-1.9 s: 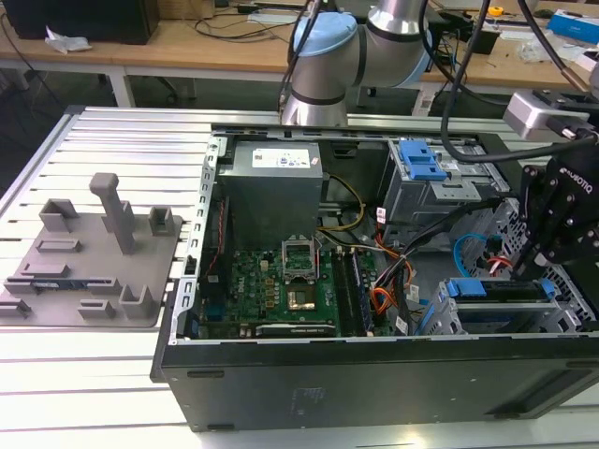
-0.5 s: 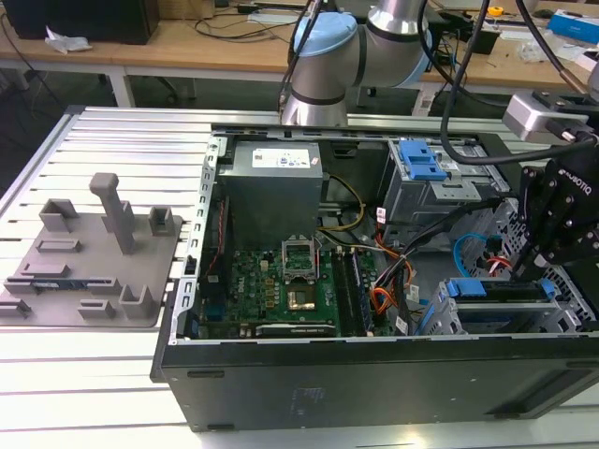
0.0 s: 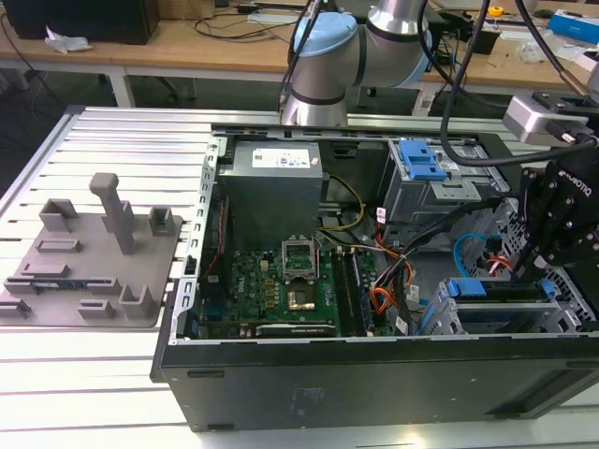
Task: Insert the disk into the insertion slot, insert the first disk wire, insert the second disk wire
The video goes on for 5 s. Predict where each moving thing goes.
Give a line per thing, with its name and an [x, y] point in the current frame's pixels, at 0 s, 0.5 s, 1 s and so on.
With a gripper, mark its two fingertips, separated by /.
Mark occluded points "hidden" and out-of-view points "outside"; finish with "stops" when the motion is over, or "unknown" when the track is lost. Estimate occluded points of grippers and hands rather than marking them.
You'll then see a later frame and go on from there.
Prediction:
gripper: [528, 272]/[531, 276] [527, 273]/[530, 277] [526, 275]/[529, 279] [524, 279]/[527, 283] [525, 275]/[530, 282] [532, 247]/[548, 270] [534, 243]/[551, 266] stops

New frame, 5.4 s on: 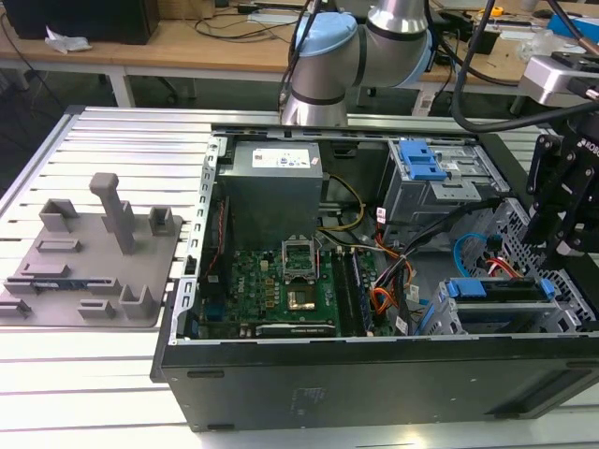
gripper: [534, 243]/[551, 266] [531, 237]/[548, 259] [524, 224]/[541, 242] [514, 221]/[530, 238] [494, 224]/[510, 241] [492, 229]/[509, 245] [492, 233]/[509, 250] [493, 236]/[509, 252] [496, 242]/[506, 251] stops

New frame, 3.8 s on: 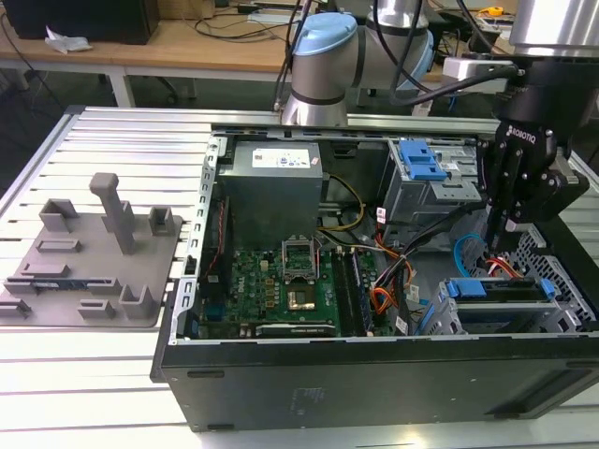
gripper: [496, 240]/[507, 251] [496, 243]/[505, 252] [495, 244]/[504, 253] [494, 247]/[500, 253] [491, 248]/[494, 251] [491, 248]/[494, 251] [498, 246]/[501, 250] [492, 238]/[495, 241] [492, 233]/[494, 237] [492, 230]/[495, 234] [499, 242]/[502, 246]

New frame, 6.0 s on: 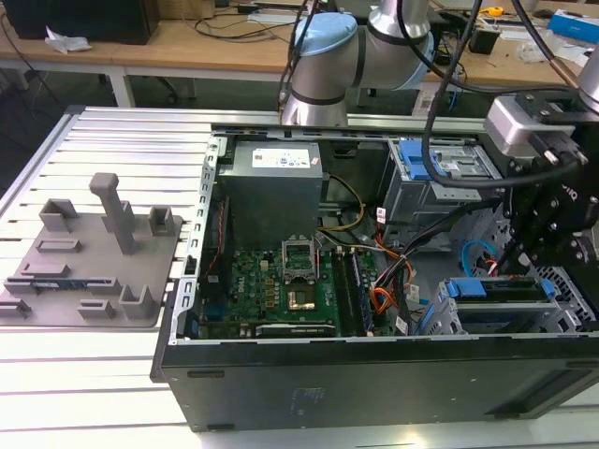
gripper: [512, 266]/[515, 271] [513, 268]/[515, 273] [513, 268]/[516, 273] [515, 268]/[517, 273] [514, 269]/[517, 274] [514, 270]/[517, 275] [514, 271]/[517, 276] [514, 273]/[516, 278] [512, 275]/[515, 280] [510, 278]/[513, 283] [511, 272]/[517, 283]

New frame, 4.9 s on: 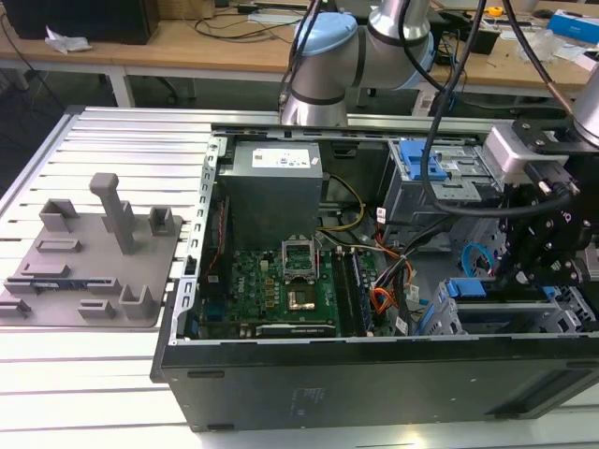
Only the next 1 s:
gripper: [509, 276]/[513, 285] [517, 254]/[530, 275] [527, 239]/[541, 260]

